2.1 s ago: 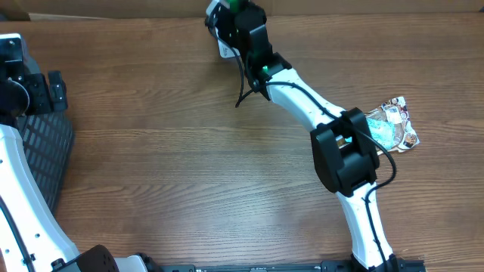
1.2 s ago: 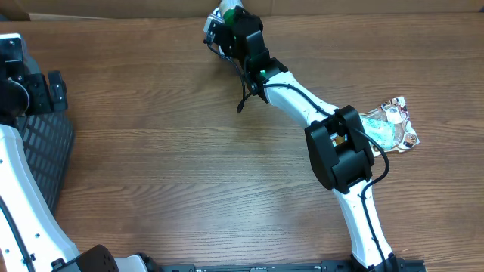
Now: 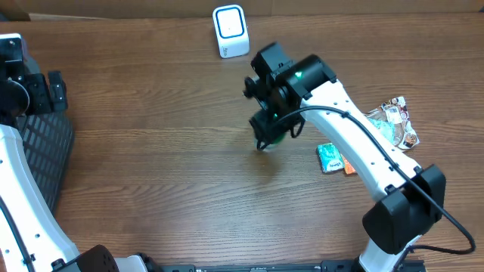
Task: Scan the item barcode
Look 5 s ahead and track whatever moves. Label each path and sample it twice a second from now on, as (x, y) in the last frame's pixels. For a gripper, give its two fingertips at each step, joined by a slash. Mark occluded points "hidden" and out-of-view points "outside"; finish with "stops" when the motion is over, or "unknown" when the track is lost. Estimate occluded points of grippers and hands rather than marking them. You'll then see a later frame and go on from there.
green-lidded jar: (270, 137) (304, 137) (311, 138) stops
robot's right gripper: (263, 138)/(282, 125) (299, 138)/(320, 133) (295, 139)/(327, 132) (294, 120)/(331, 115) (307, 119)/(350, 113) (334, 138)/(381, 126) (331, 136)/(378, 126) (354, 162)/(402, 147) (336, 152)/(379, 136) (325, 153)/(364, 137) (320, 161)/(356, 146)

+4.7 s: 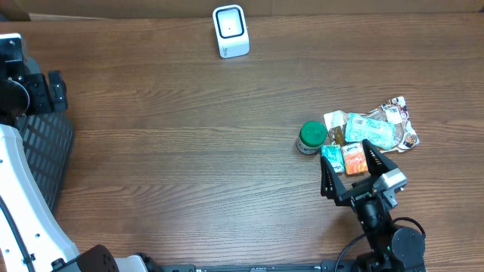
robot's left gripper: (5, 95)/(58, 88) (5, 95)/(58, 88) (5, 95)/(58, 88) (5, 95)/(58, 88) (5, 95)/(58, 88) (5, 95)/(58, 88) (27, 81)/(82, 80) (39, 134)/(100, 133) (47, 151)/(110, 154) (60, 123)/(121, 127) (93, 141)/(145, 144)
robot's right gripper: (324, 157)/(362, 141) (316, 164)/(351, 151) stops

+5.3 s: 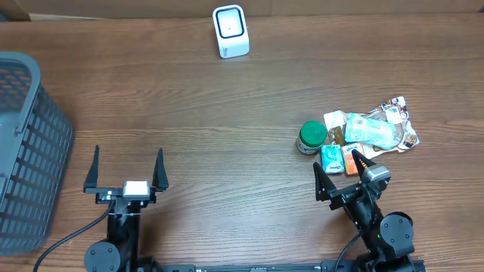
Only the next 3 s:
robot's left gripper: (102, 147)/(152, 150) (125, 153)/(168, 161) stops

